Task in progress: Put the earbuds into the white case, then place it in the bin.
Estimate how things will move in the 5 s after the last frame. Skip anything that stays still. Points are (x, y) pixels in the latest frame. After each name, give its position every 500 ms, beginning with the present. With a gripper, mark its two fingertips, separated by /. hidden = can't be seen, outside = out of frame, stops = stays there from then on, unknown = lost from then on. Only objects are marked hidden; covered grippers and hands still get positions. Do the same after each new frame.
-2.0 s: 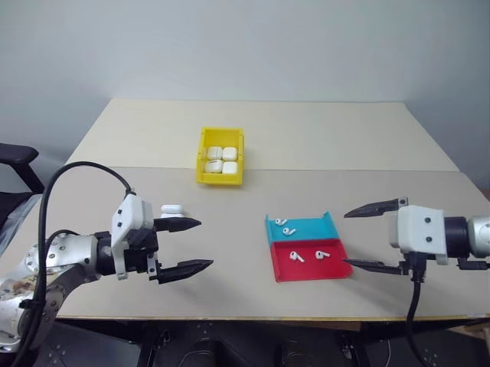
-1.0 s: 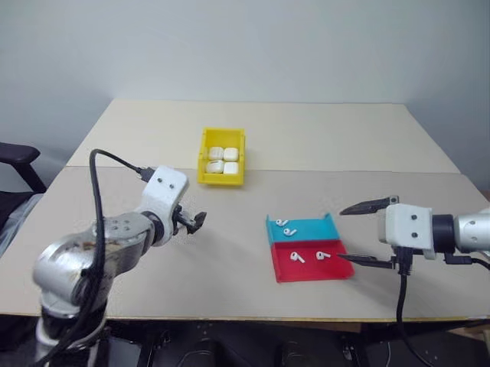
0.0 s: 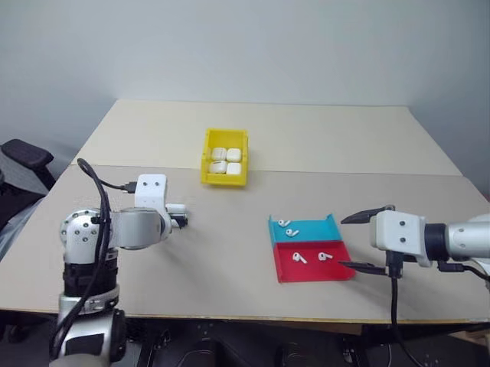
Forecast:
white earbud charging case: (175, 216) (181, 217) (186, 218) (187, 217) (184, 198) (205, 179) (239, 204) (238, 233) (238, 243) stops
left gripper: (155, 219)/(187, 221) (164, 219)/(193, 221) (170, 218)/(200, 220) (173, 217)/(201, 219) (172, 200)/(197, 204) (194, 177)/(218, 189) (232, 194)/(253, 218) (233, 220)/(251, 250) (233, 230)/(251, 262) stops
right gripper: (341, 222)/(338, 262) (343, 223)/(339, 263) (346, 223)/(342, 263) (347, 224)/(342, 263) (347, 222)/(343, 262) (347, 213)/(343, 253) (337, 213)/(341, 255) (321, 236)/(333, 271) (317, 246)/(324, 266) (317, 248)/(323, 264) (318, 249)/(322, 262)

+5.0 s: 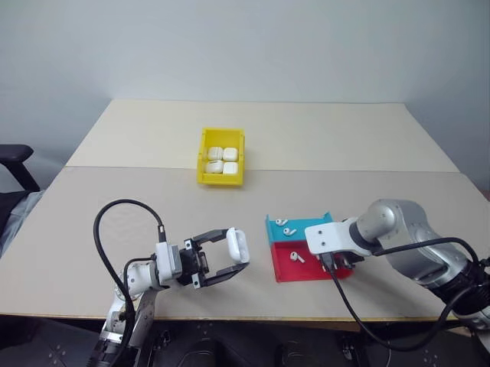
white earbud charging case: (238, 245) (239, 246) (239, 246) (242, 240) (256, 223) (264, 218) (265, 218) (266, 219) (250, 222) (223, 239) (224, 240)
white earbud: (322, 255) hidden hidden (316, 239) (314, 162) (299, 163) (284, 185) (272, 207) (254, 213) (224, 231) (226, 231)
left gripper: (233, 232)/(250, 263) (234, 232)/(250, 264) (234, 232)/(250, 264) (236, 227)/(255, 259) (249, 208)/(272, 247) (256, 204)/(281, 244) (258, 204)/(282, 244) (260, 205)/(283, 245) (243, 210)/(263, 244) (217, 229)/(234, 257) (219, 230)/(236, 256)
right gripper: (318, 249)/(322, 262) (318, 252)/(320, 259) (318, 252)/(320, 259) (315, 238)/(316, 246) (310, 155)/(307, 169) (293, 156)/(290, 172) (278, 177)/(277, 193) (268, 190)/(268, 216) (289, 185)/(289, 214) (285, 202)/(290, 219) (280, 219)/(291, 233)

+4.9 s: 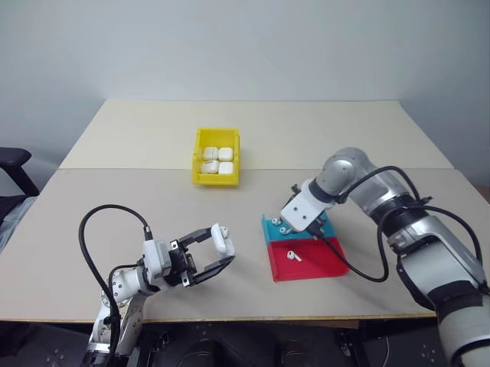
white earbud charging case: (223, 240) (230, 238) (230, 238) (232, 238) (235, 233) (250, 210) (278, 192) (283, 193) (281, 196) (282, 198) (284, 201)
white earbud: (224, 232) (232, 229) (232, 229) (234, 229) (237, 224) (252, 201) (283, 182) (287, 183) (285, 185) (286, 187) (289, 191)
white earbud: (286, 231) hidden hidden hidden hidden (307, 171) (338, 135) (312, 174) (292, 194) (286, 203) (288, 207)
left gripper: (217, 230)/(235, 256) (224, 227)/(242, 255) (224, 227)/(242, 255) (226, 227)/(243, 253) (229, 222)/(247, 249) (242, 199)/(264, 230) (271, 180)/(294, 216) (276, 183)/(299, 219) (275, 185)/(298, 221) (275, 187)/(298, 223) (278, 190)/(299, 225)
right gripper: (280, 218)/(291, 232) (279, 224)/(289, 235) (279, 225)/(289, 235) (281, 226)/(286, 233) (285, 217)/(288, 224) (303, 164)/(302, 175) (341, 122)/(336, 127) (315, 161)/(310, 167) (296, 177)/(291, 185) (289, 185)/(285, 194) (289, 186)/(284, 194)

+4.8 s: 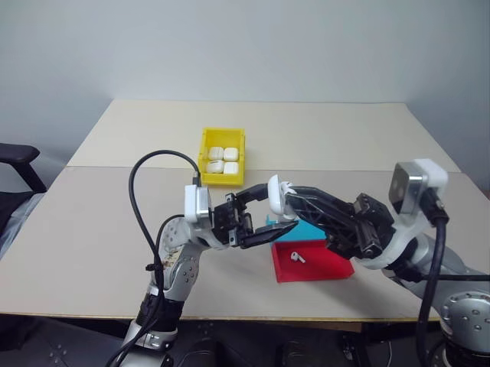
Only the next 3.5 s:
white earbud charging case: (283, 199) (287, 205) (291, 212) (290, 197) (275, 154) (246, 111) (233, 137) (219, 162)
white earbud: (287, 188) (291, 196) (295, 204) hidden hidden hidden hidden hidden
white earbud: (286, 204) (291, 212) (295, 221) (300, 222) hidden hidden hidden hidden
left gripper: (276, 188)/(299, 223) (281, 194)/(300, 228) (286, 199)/(301, 233) (284, 184)/(301, 214) (267, 144)/(287, 165) (237, 107)/(261, 119) (233, 132)/(255, 149) (228, 156)/(249, 180)
right gripper: (290, 187)/(285, 196) (286, 184)/(283, 191) (282, 181)/(281, 186) (277, 193)/(276, 197) (294, 186)/(294, 189) (306, 188)/(306, 192) (310, 202)/(310, 206) (315, 217)/(314, 220)

